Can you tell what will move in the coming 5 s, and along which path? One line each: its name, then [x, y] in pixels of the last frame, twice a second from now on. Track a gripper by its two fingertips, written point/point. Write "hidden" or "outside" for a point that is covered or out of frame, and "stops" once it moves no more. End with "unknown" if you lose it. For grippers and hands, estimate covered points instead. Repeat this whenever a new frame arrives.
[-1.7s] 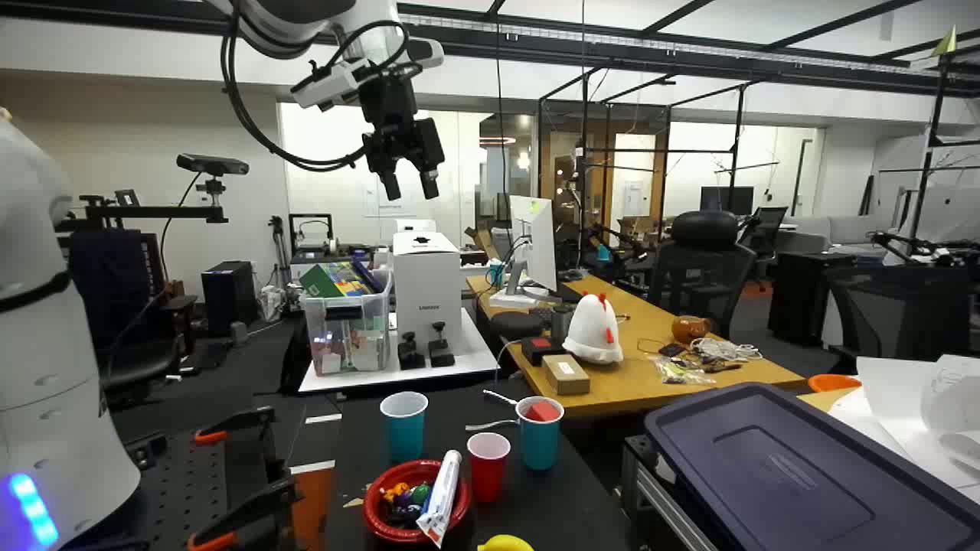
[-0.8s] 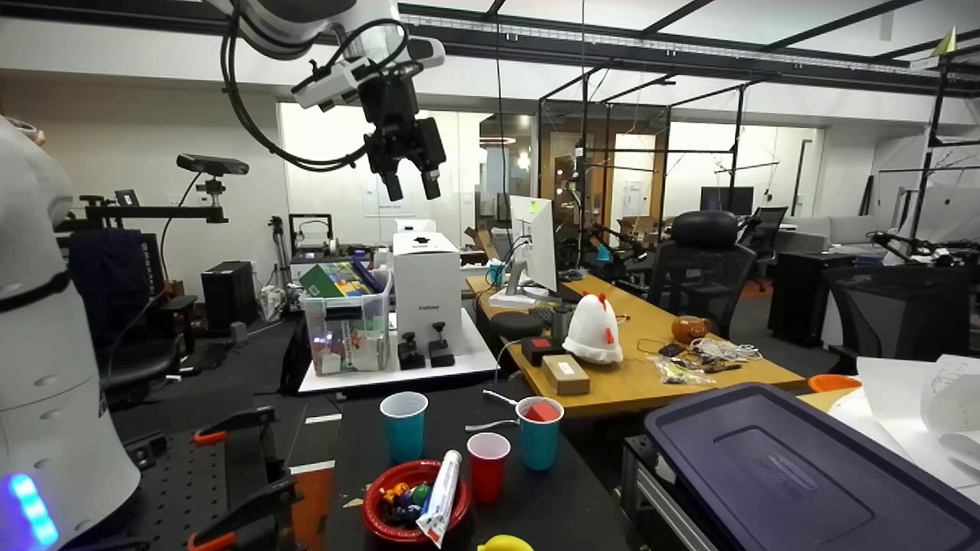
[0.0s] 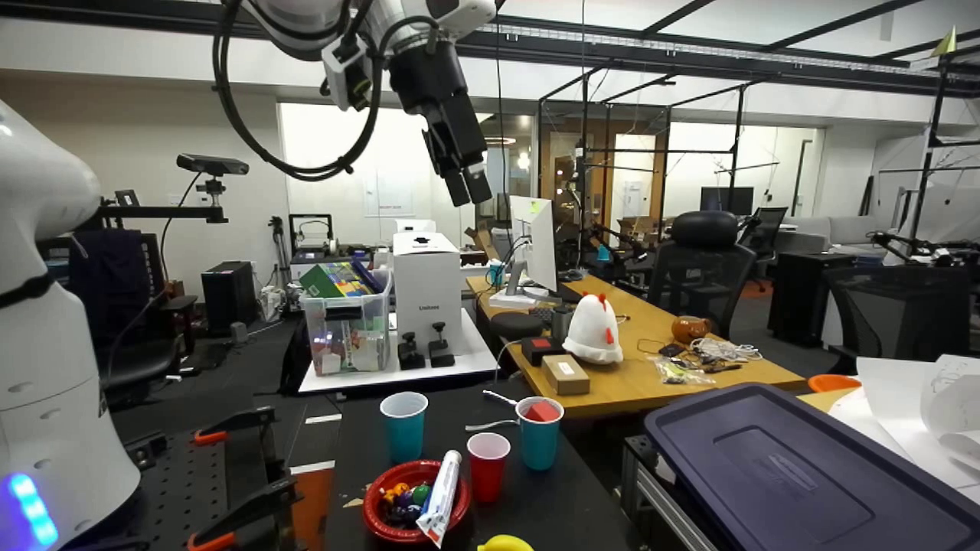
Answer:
gripper: [486, 200]/[465, 204] [516, 260]/[512, 259] [506, 384]/[524, 359] [499, 513]/[532, 463] outside outside outside outside outside outside outside

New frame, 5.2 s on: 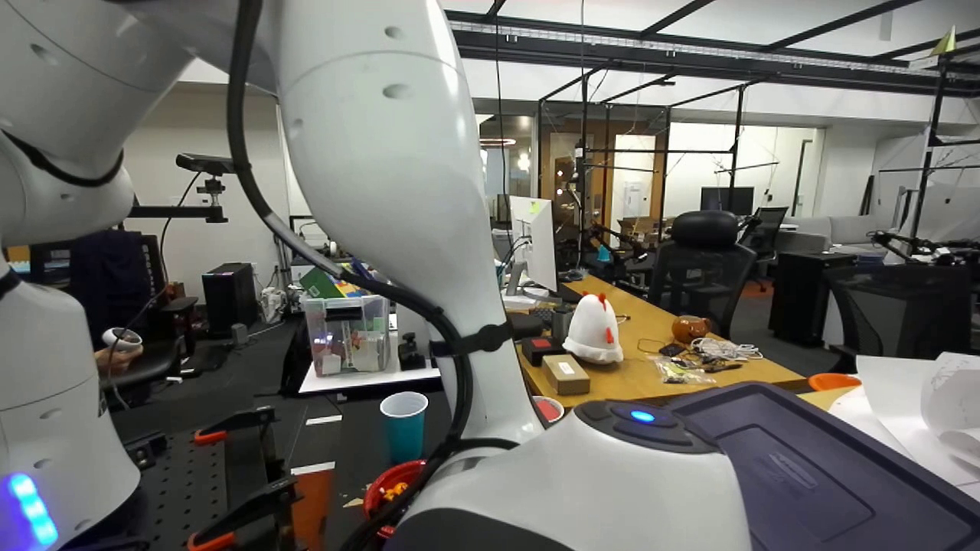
green plastic toy: hidden hidden hidden hidden hidden [530, 539] [553, 476] [549, 430] [518, 403] [487, 377] [458, 370]
gripper: outside outside outside outside outside outside/[503, 548] [536, 475]/[534, 471] [538, 424]/[535, 422] [511, 382]/[509, 381] [482, 370]/[479, 369] [454, 368]/[451, 367]

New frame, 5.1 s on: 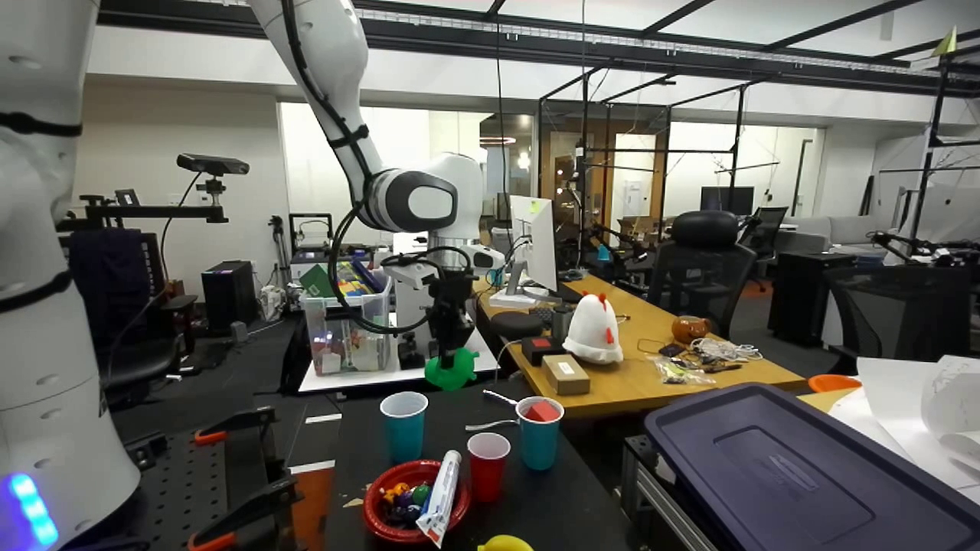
green plastic toy: [450, 369] [430, 372] [420, 375] [413, 378] [409, 380] stops
gripper: [448, 366]/[446, 365] [428, 368]/[426, 366] [419, 372]/[417, 370] [411, 375]/[409, 373] [409, 378]/[407, 376] [404, 379]/[402, 377] [406, 375]/[404, 373] [403, 381]/[401, 379] stops

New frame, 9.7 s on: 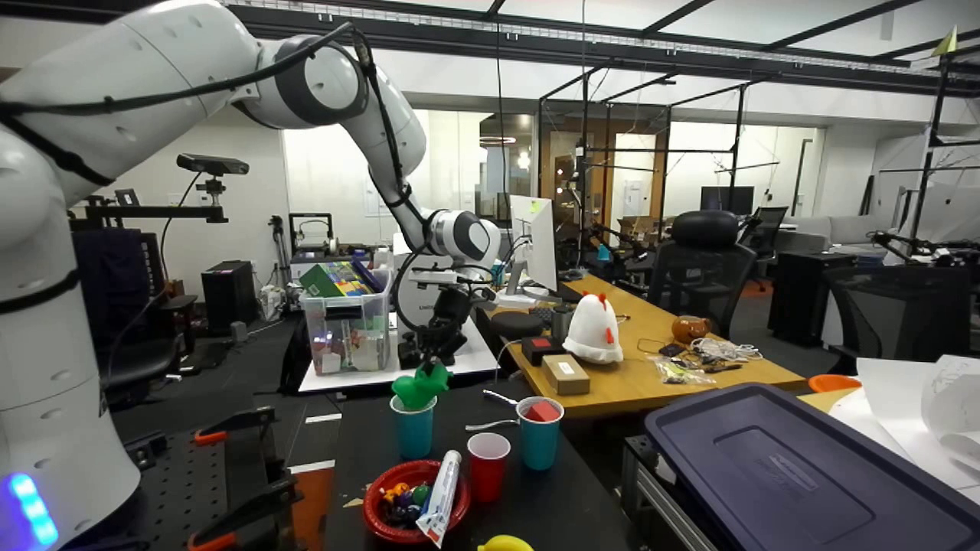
green plastic toy: [421, 386] [416, 378] [410, 380] [412, 378] [420, 376] [421, 380] [423, 384] [425, 387] [425, 387] [423, 386] [454, 412]

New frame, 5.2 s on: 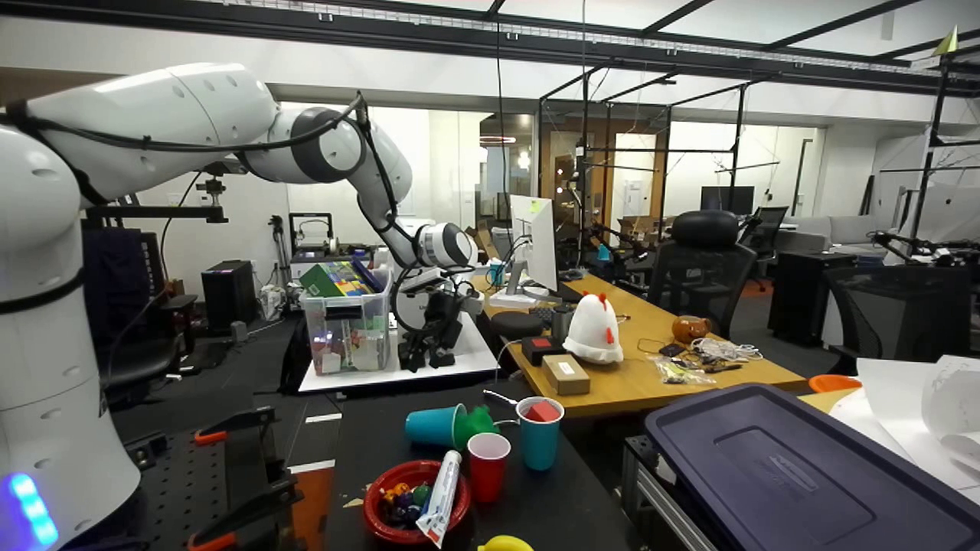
green plastic toy: [473, 429] [489, 439] stops
gripper: [433, 367]/[413, 371] [437, 363]/[409, 368] [444, 367]/[416, 370] [462, 391]/[434, 389] [489, 414]/[464, 408] [496, 414]/[471, 403] [486, 409]/[463, 392] [477, 421]/[456, 402] [470, 423]/[454, 405] [464, 418]/[460, 413] [460, 414]/[459, 413]

